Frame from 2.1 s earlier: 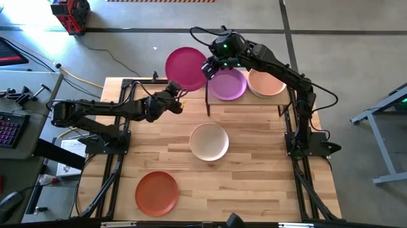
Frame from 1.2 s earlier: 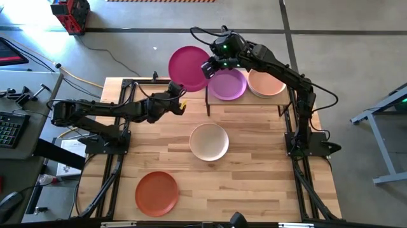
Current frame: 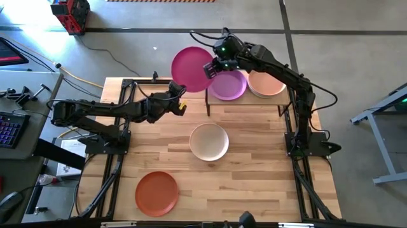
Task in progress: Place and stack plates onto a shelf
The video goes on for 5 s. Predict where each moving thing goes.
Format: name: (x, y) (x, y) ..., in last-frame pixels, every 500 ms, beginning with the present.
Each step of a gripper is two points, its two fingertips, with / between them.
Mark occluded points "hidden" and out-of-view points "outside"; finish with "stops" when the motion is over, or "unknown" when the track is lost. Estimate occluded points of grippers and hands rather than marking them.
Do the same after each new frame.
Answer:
magenta plate: (193, 69) (191, 68) (189, 67) (189, 67) (188, 66) (190, 68) (191, 68) (192, 69) (193, 68) (199, 60) (212, 58)
robot's left gripper: (185, 87)/(185, 87) (184, 87)/(184, 87) (183, 84)/(183, 85) (183, 84)/(183, 85) (182, 84)/(182, 84) (184, 85)/(184, 85) (185, 86)/(185, 86) (185, 86)/(185, 86) (185, 85)/(185, 87) (181, 83)/(182, 88) (172, 79)/(174, 83)
robot's right gripper: (213, 62)/(213, 62) (210, 55)/(210, 55) (211, 48)/(211, 48) (209, 41)/(209, 41) (208, 44)/(211, 43) (206, 59)/(210, 57) (207, 63)/(209, 62) (209, 62)/(209, 62) (209, 61)/(209, 61) (216, 50)/(216, 50) (231, 50)/(231, 50)

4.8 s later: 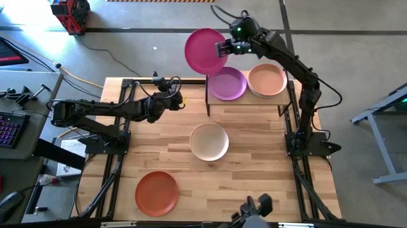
magenta plate: (207, 51) (219, 68) (226, 76) (228, 78) (228, 78) (227, 81) stops
robot's left gripper: (174, 80)/(176, 84) (171, 79)/(174, 83) (171, 79)/(174, 83) (171, 79)/(174, 83) (169, 77)/(172, 81) (170, 78)/(173, 81) (170, 78)/(173, 81) (175, 91)/(178, 95) (178, 101)/(181, 105) (181, 111)/(183, 114) (182, 114)/(184, 117)
robot's right gripper: (224, 46)/(224, 46) (240, 58)/(240, 58) (239, 71)/(239, 71) (240, 70)/(240, 70) (241, 70)/(241, 70) (241, 69)/(243, 69) (243, 71)/(246, 71) (230, 96)/(231, 95) (223, 129)/(224, 126) (223, 146)/(223, 143) (223, 156)/(222, 153)

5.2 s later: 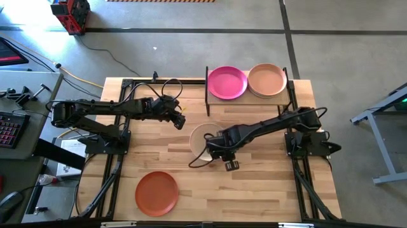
white plate: (209, 142) (209, 142) (210, 141) (211, 141) (211, 141) (211, 141) (213, 132) (218, 112) (225, 81) (229, 79) (228, 80)
robot's right gripper: (224, 157)/(223, 153) (220, 160)/(219, 156) (221, 160)/(220, 156) (221, 159)/(220, 156) (219, 157)/(219, 157) (218, 156)/(218, 156) (218, 153)/(218, 153) (222, 137)/(222, 137) (227, 101)/(227, 101) (231, 93)/(231, 93) (228, 94)/(228, 94)

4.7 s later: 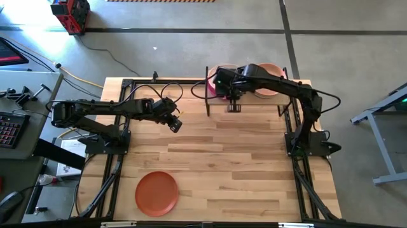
robot's left gripper: (176, 118)/(178, 121) (176, 118)/(178, 121) (176, 118)/(178, 121) (176, 118)/(179, 121) (176, 137)/(178, 140) (165, 159)/(165, 163) (161, 163)/(161, 168) (159, 167)/(159, 172) (158, 168)/(158, 173) (158, 170)/(158, 172) (158, 171)/(158, 171)
robot's right gripper: (229, 95)/(229, 95) (228, 94)/(228, 94) (230, 92)/(230, 92) (230, 93)/(230, 90) (232, 104)/(233, 102) (229, 118)/(230, 115) (229, 123)/(229, 121) stops

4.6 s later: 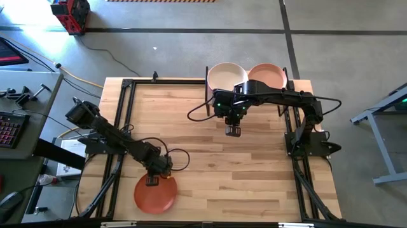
red plate: (156, 192) (161, 186) (165, 180) (172, 172) (187, 152) (195, 144) (199, 142) (201, 143) (201, 142) (203, 141) (205, 140)
robot's left gripper: (158, 171)/(158, 172) (158, 170)/(158, 170) (158, 163)/(158, 163) (163, 152)/(163, 152) (173, 136)/(173, 136) (182, 129)/(182, 129) (185, 129)/(185, 129) (184, 129)/(184, 129) (184, 127)/(184, 127) (188, 127)/(188, 127) (189, 125)/(189, 125)
robot's right gripper: (228, 123)/(228, 121) (228, 124)/(228, 122) (221, 123)/(223, 119) (218, 129)/(220, 125) (210, 136)/(212, 132) (209, 133)/(211, 129) (210, 132)/(213, 128) (209, 131)/(212, 128) (214, 129)/(217, 125) (216, 129)/(219, 126) (218, 127)/(218, 127)

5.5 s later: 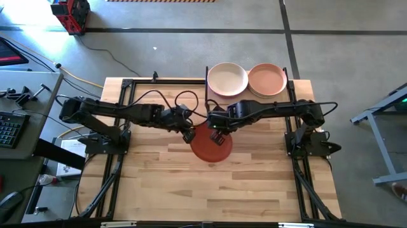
red plate: (211, 142) (219, 133) (223, 106) (224, 79) (227, 72) (226, 75) (228, 78) stops
robot's left gripper: (193, 126)/(195, 128) (190, 116)/(192, 118) (183, 102)/(185, 105) (180, 91)/(182, 93) (177, 84)/(179, 87) (176, 85)/(178, 88) (176, 85)/(178, 88) (176, 85)/(178, 88) (176, 83)/(178, 87) (171, 83)/(173, 86) (171, 82)/(173, 85)
robot's right gripper: (222, 127)/(222, 127) (229, 118)/(229, 118) (235, 93)/(235, 93) (240, 72)/(240, 72) (243, 68)/(243, 68) (243, 71)/(243, 71) (244, 73)/(244, 73) (242, 74)/(245, 74) (241, 74)/(245, 75) (244, 76)/(247, 76) (243, 78)/(247, 78)

